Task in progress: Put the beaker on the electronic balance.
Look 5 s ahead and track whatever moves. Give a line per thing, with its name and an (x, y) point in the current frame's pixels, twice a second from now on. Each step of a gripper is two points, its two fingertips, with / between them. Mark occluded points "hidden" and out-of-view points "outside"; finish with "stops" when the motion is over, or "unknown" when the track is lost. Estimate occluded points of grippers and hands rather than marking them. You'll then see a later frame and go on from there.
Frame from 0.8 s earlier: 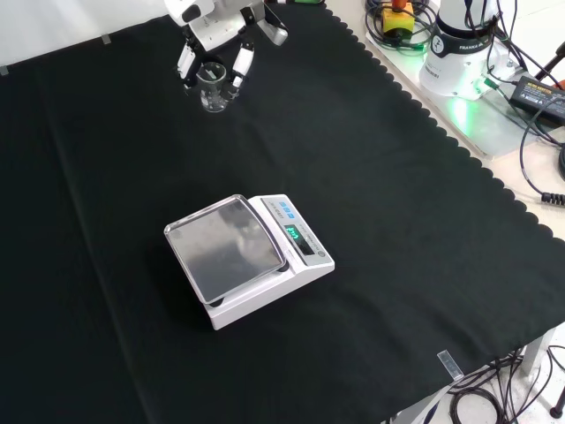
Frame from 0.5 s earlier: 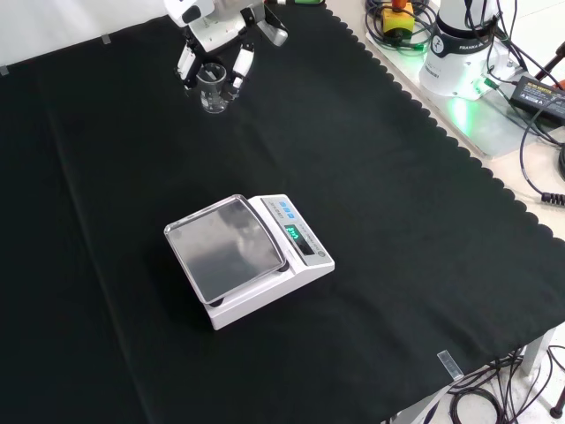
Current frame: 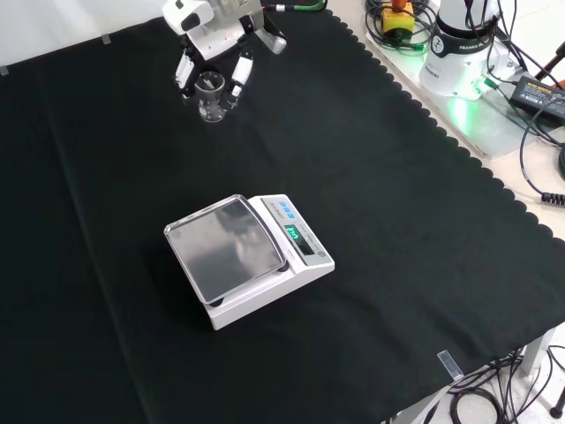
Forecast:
clear glass beaker: (211, 97) (204, 122) (197, 147) (193, 173) (201, 202) (211, 221) (220, 235) stops
robot gripper: (189, 104)/(227, 111) (183, 131)/(222, 135) (176, 157)/(216, 159) (173, 185)/(214, 183) (183, 216)/(222, 208) (194, 237)/(231, 226) (204, 252)/(239, 238) (207, 253)/(242, 239) (207, 253)/(241, 240) (206, 254)/(241, 241) (201, 255)/(243, 240)

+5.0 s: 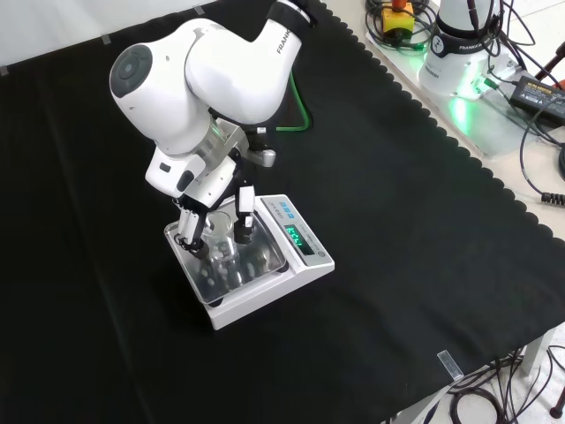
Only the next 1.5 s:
robot gripper: (201, 255)/(243, 240) (192, 254)/(248, 238) (178, 242)/(249, 229) (174, 204)/(249, 197)

